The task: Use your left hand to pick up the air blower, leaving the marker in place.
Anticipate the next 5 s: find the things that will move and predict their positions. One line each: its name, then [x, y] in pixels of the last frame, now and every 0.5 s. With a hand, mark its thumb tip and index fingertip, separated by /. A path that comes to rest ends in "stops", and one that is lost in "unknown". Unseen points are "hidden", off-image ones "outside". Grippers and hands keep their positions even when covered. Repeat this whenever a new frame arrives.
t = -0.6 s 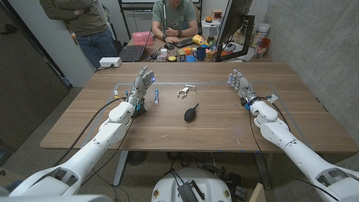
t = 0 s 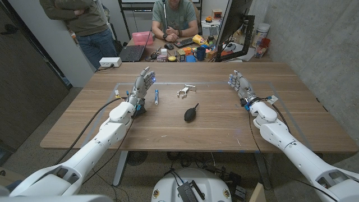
left robot hand: [149, 67]/[154, 72] [157, 67]/[158, 67] [164, 68]/[162, 63] [170, 71]/[168, 60] [176, 76]/[176, 58] [184, 85]/[188, 63] [187, 93]/[196, 69] [192, 98]/[202, 74] [195, 106]/[206, 83] [192, 109]/[202, 88] [190, 112]/[199, 92]

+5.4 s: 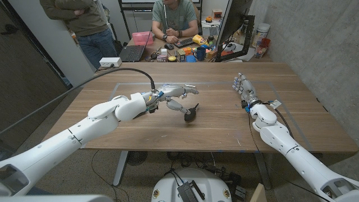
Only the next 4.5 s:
black rubber air blower: [191, 114] [191, 114] [191, 114] [191, 114] [191, 115] [190, 116] [191, 114] [192, 109] [193, 98] [195, 86]
left robot hand: [190, 113]/[199, 93] [193, 114]/[201, 94] [192, 119]/[200, 100] [190, 123]/[198, 106] [191, 124]/[197, 112] [189, 119]/[192, 119] [189, 117]/[192, 117] [190, 111]/[193, 111] [191, 100]/[194, 101] [194, 88]/[197, 88]
right robot hand: [239, 74]/[235, 78] [241, 75]/[236, 80] [242, 77]/[237, 81] [240, 78]/[236, 82] [242, 81]/[237, 85] [243, 82]/[238, 86] [243, 82]/[238, 86] [243, 82]/[238, 86] [244, 80]/[239, 84] [244, 74]/[240, 77]

